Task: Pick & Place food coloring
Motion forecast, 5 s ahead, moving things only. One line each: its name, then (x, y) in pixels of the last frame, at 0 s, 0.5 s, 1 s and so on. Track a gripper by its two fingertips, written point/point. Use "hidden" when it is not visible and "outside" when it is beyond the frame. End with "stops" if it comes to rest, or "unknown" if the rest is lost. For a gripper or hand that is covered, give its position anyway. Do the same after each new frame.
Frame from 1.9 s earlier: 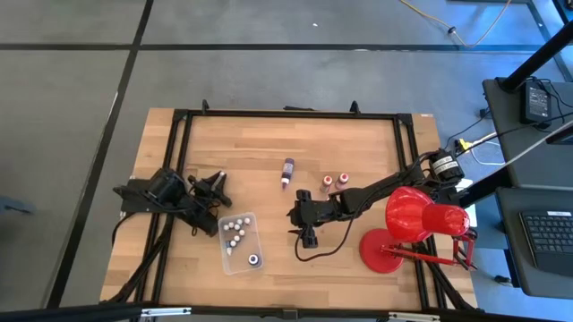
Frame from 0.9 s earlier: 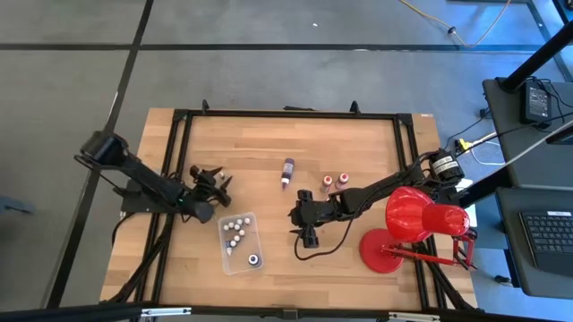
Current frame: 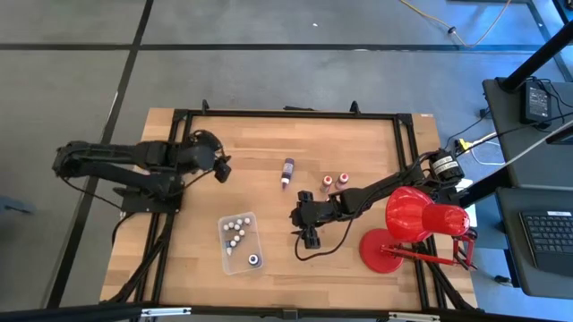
robot's left gripper: (221, 148)/(231, 157) (218, 161)/(228, 168) (218, 169)/(227, 174) (217, 173)/(224, 177) (219, 174)/(223, 177) (220, 174)/(222, 175) (234, 196)/(235, 198) (229, 223)/(229, 225) (224, 232)/(225, 234) (230, 232)/(231, 234) (231, 230)/(233, 234)

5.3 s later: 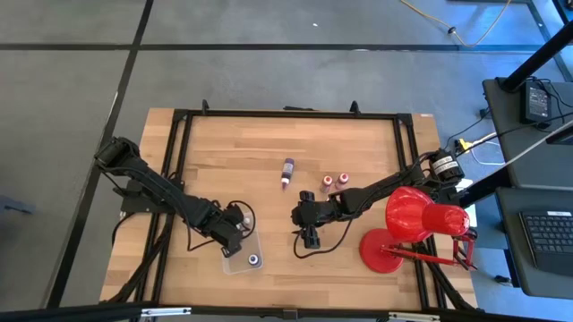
robot's left gripper: (231, 230)/(233, 234) (230, 231)/(232, 236) (237, 206)/(238, 212) (233, 187)/(236, 193) (235, 186)/(236, 192) (233, 176)/(234, 181) stops
robot's right gripper: (293, 233)/(292, 218) (293, 233)/(292, 218) (293, 233)/(292, 218) (298, 223)/(298, 207) (311, 215)/(311, 199) (325, 208)/(330, 193) (327, 203)/(334, 190) (328, 207)/(334, 195) (328, 204)/(331, 198) (292, 223)/(293, 216) (272, 233)/(272, 225)

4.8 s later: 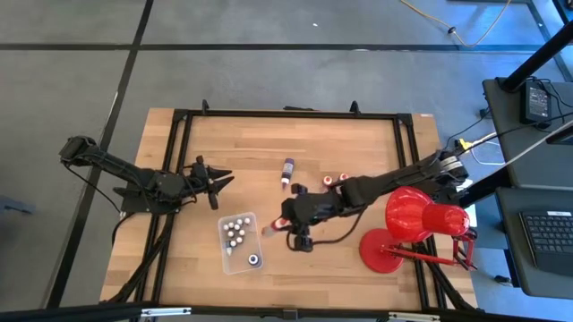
red food coloring bottle: (276, 226) hidden hidden hidden hidden hidden (247, 249) stops
robot's right gripper: (280, 228)/(280, 220) (264, 241)/(263, 233) (260, 244)/(258, 236) (260, 246)/(258, 238) (258, 249)/(256, 241) (260, 250)/(258, 242) (261, 251)/(258, 241) (273, 242)/(269, 231) (275, 220)/(273, 210) (301, 190)/(303, 179) (319, 179)/(323, 170)

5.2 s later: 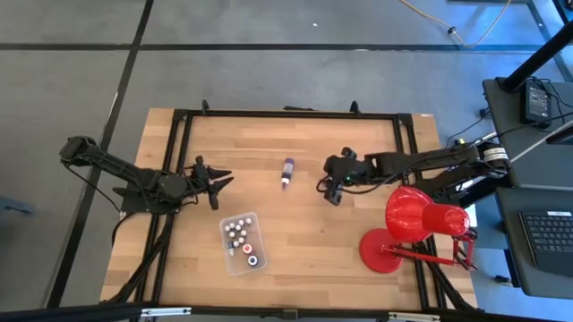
red food coloring bottle: hidden hidden hidden hidden hidden hidden (286, 173) (271, 197) hidden hidden (278, 225)
robot's right gripper: (320, 181)/(325, 171) (331, 179)/(339, 165) (338, 179)/(348, 168) (341, 181)/(348, 173) (340, 184)/(345, 179) (326, 165)/(330, 159) (282, 175)/(284, 167) (276, 207)/(275, 199) (280, 229)/(279, 220) (282, 230)/(280, 216) (294, 227)/(291, 212)

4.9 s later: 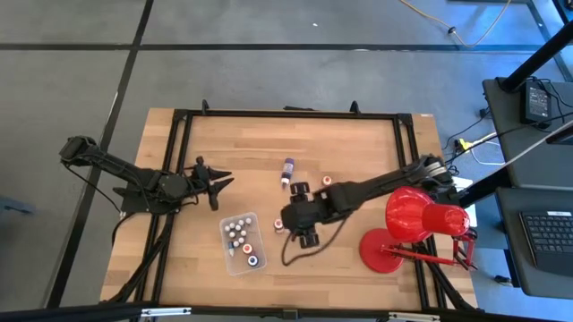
robot's left gripper: (232, 174)/(234, 179) (235, 182)/(236, 187) (243, 186)/(244, 193) (275, 215)/(274, 222) (282, 222)/(281, 228) (282, 221)/(281, 227) (282, 221)/(281, 228) (282, 214)/(282, 228) (279, 217)/(278, 231) (280, 216)/(279, 229) (281, 219)/(280, 226)
robot's right gripper: (292, 225)/(290, 210) (309, 225)/(307, 211) (319, 209)/(319, 196) stops

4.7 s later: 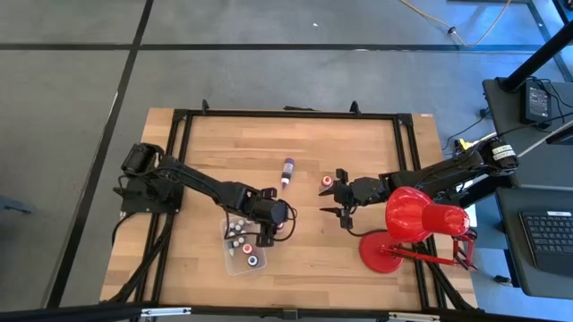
red food coloring bottle: (278, 225) (277, 224) (248, 231) (237, 248) (239, 263) (245, 264) hidden hidden hidden (247, 262) (247, 262)
robot's left gripper: (280, 217)/(279, 228) (278, 219)/(278, 226) (249, 224)/(251, 232) (230, 240)/(233, 247) (238, 252)/(241, 259) (243, 252)/(247, 259) (250, 255)/(254, 263) (250, 255)/(254, 264) (251, 246)/(255, 258) (248, 201)/(254, 213) (235, 182)/(242, 192)
robot's right gripper: (320, 209)/(319, 196) (320, 209)/(319, 196) (320, 209)/(319, 196) (320, 209)/(319, 196) (320, 209)/(319, 196) (320, 209)/(319, 196) (320, 209)/(319, 196) (320, 209)/(319, 196) (317, 208)/(316, 194) (316, 189)/(319, 176) (322, 184)/(326, 172)

